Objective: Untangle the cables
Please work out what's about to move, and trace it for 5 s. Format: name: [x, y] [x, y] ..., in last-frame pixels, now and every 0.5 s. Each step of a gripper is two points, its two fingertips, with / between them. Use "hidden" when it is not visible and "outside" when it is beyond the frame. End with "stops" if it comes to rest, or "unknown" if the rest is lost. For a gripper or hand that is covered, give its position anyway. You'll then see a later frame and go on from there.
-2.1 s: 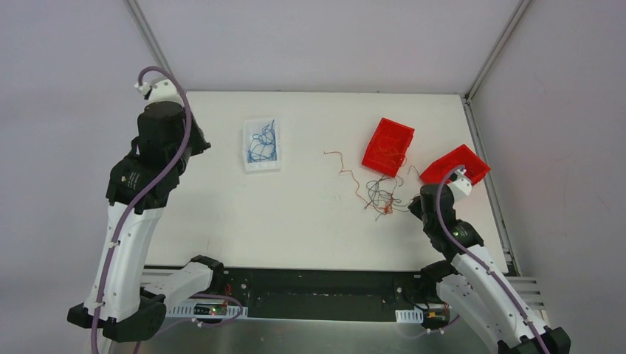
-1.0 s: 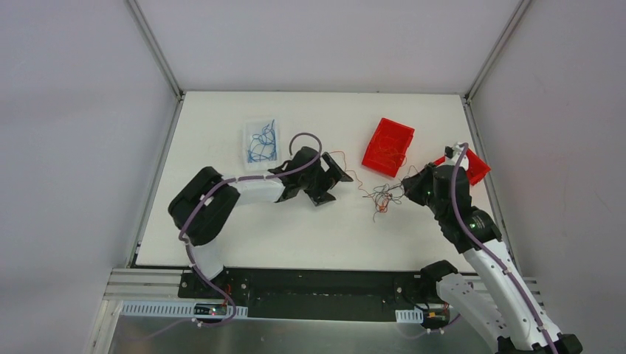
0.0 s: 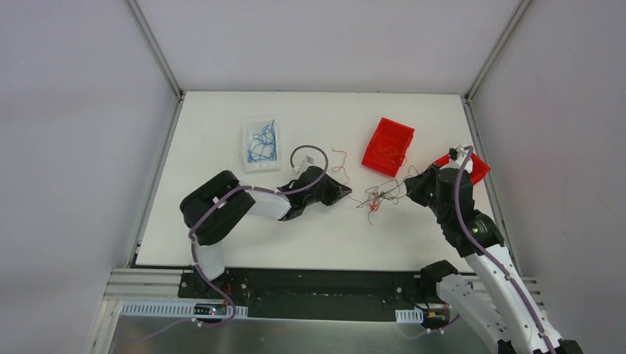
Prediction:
orange cable: [355, 186] [315, 175] [267, 180] [239, 181] [259, 166] [292, 146] [291, 148] [287, 155] [283, 157] [280, 159] [280, 161]
long black cable: [387, 192] [382, 192] [400, 197] [394, 202] [375, 214] [375, 231] [375, 231] [374, 229] [372, 221] [369, 213] [384, 193]
short black cable: [373, 202] [334, 195] [290, 204] [250, 206] [252, 191] [285, 173] [294, 172] [278, 189] [275, 190] stops
robot's left gripper: [350, 188]/[350, 188] [288, 162]/[288, 162] [219, 173]/[219, 173] [246, 167]/[246, 167] [265, 142]/[265, 142] [288, 127]/[288, 127] [287, 131]/[287, 131] [285, 136]/[285, 136] [280, 137]/[280, 137] [274, 139]/[274, 139] [276, 143]/[276, 143]
robot's right gripper: [407, 180]/[407, 180] [420, 183]/[420, 183] [427, 184]/[427, 184] [402, 179]/[402, 179] [362, 185]/[380, 191] [361, 174]/[384, 182] [387, 203]/[412, 217] [368, 214]/[393, 227] [353, 214]/[380, 220] [364, 211]/[364, 211] [398, 156]/[398, 156]

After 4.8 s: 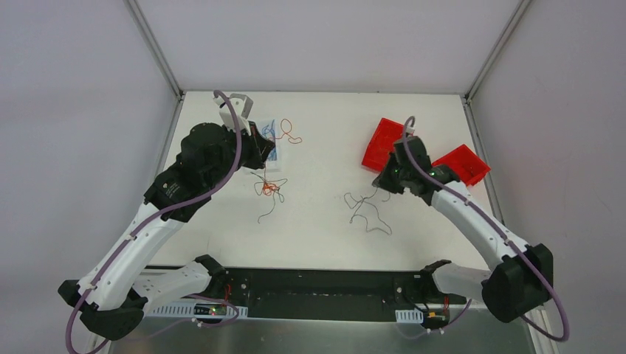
orange cable: [278, 160] [284, 163] [291, 162] [297, 160] [300, 162] [302, 160] [296, 163] [292, 166] stops
long black cable: [368, 208] [408, 168] [439, 149] [448, 159] [447, 164] [443, 165] [428, 175] stops
short black cable: [269, 193] [276, 194] [284, 192] [291, 188] [294, 189] [299, 184] [292, 190] [289, 194] stops
robot's left gripper: [274, 142]/[274, 142] [281, 145]/[281, 145] [288, 148]/[288, 148] [299, 145]/[299, 145] [301, 146]/[301, 146] [301, 146]/[301, 146] [296, 149]/[296, 149] [291, 152]/[291, 152] stops
robot's right gripper: [374, 183]/[374, 183] [430, 140]/[430, 140] [459, 123]/[459, 123] [464, 159]/[464, 159] [461, 169]/[461, 169] [449, 170]/[449, 170] [432, 180]/[433, 182] [447, 165]/[450, 181] [438, 142]/[448, 165] [412, 158]/[422, 183] [411, 158]/[414, 176]

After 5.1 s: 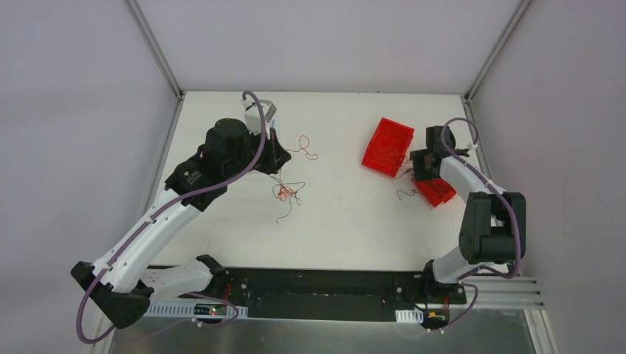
orange cable: [291, 169] [291, 169] [292, 169] [295, 170] [305, 172] [316, 168] [322, 167] [309, 150] hidden hidden [262, 152]
short black cable: [288, 195] [288, 195] [288, 195] [291, 196] [301, 196] [308, 194] [319, 193] [350, 184] [411, 206] [439, 193] [453, 179]
robot's left gripper: [291, 154]/[291, 154] [291, 154]/[291, 154] [291, 154]/[291, 154] [292, 155]/[292, 155] [303, 157]/[303, 157] [316, 153]/[316, 153] [324, 150]/[324, 150] [299, 135]/[299, 135] [203, 124]/[203, 124] [219, 128]/[219, 128] [261, 129]/[261, 129]
robot's right gripper: [412, 161]/[414, 173] [423, 163]/[423, 163] [445, 171]/[445, 171] [438, 176]/[439, 182] [449, 150]/[458, 173] [353, 183]/[367, 188] [318, 205]/[334, 192] [340, 192]/[340, 192] [420, 195]/[420, 195] [440, 176]/[440, 176] [451, 172]/[451, 172]

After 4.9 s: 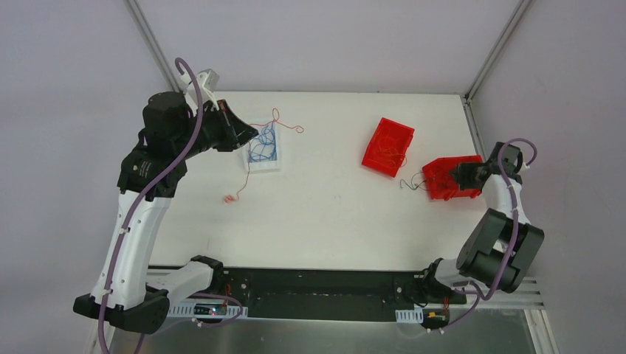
orange cable: [256, 153] [300, 149] [335, 136] [373, 106] [392, 109] [390, 133] [386, 143] [376, 153] [365, 163] [355, 173] [352, 172]
red plastic bin: [388, 147] [388, 147] [388, 147] [388, 147] [388, 147] [388, 147] [388, 147] [380, 153] [371, 160] [362, 166] [357, 165]
robot's left gripper: [258, 129]/[258, 129] [314, 131]/[314, 131] [339, 111]/[339, 111] [373, 78]/[373, 78] [395, 80]/[395, 80] [391, 109]/[391, 109] [378, 131]/[378, 131] [390, 147]/[390, 147] [380, 158]/[380, 158] [355, 171]/[355, 171] [368, 160]/[368, 160]
robot's right gripper: [450, 172]/[450, 172] [459, 151]/[456, 173] [442, 140]/[446, 165] [435, 143]/[443, 165] [437, 140]/[444, 162] [437, 140]/[445, 162] [435, 143]/[443, 165] [435, 143]/[443, 165] [434, 144]/[442, 166] [432, 146]/[440, 169] [430, 148]/[439, 170]

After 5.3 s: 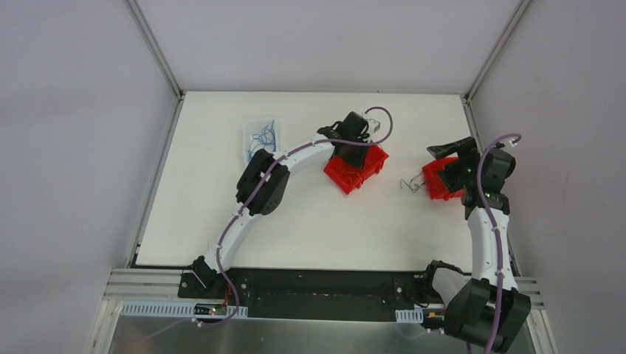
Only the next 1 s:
robot's left gripper: [363, 166]/[364, 167] [351, 153]/[366, 161] [302, 145]/[329, 155]
robot's right gripper: [429, 148]/[438, 170] [423, 147]/[433, 169] [402, 147]/[417, 165]

